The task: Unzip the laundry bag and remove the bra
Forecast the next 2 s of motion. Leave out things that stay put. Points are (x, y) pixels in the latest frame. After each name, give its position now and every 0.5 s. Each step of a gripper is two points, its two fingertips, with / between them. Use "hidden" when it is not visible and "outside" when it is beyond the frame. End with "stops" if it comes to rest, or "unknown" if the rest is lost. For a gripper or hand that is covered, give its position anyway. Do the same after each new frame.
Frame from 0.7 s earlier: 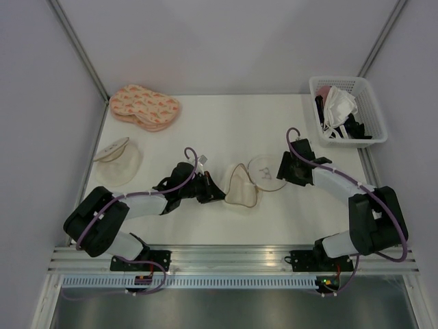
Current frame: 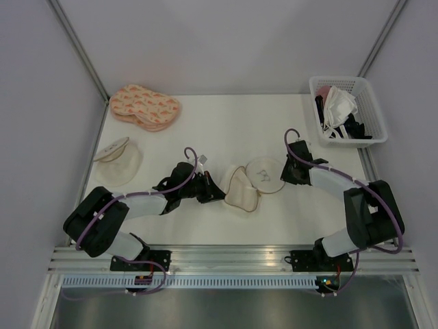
round white mesh laundry bag: (253, 184) (256, 183) (253, 186) (247, 195) (244, 194)
robot's left gripper: (227, 196)/(227, 196) (233, 173)/(241, 169) (202, 181)/(214, 174) (190, 184)/(202, 177) (210, 185)/(220, 181)
robot's right gripper: (285, 179)/(285, 179) (291, 158)/(291, 158) (275, 154)/(275, 154) (229, 209)/(243, 195) (257, 164)/(284, 161)

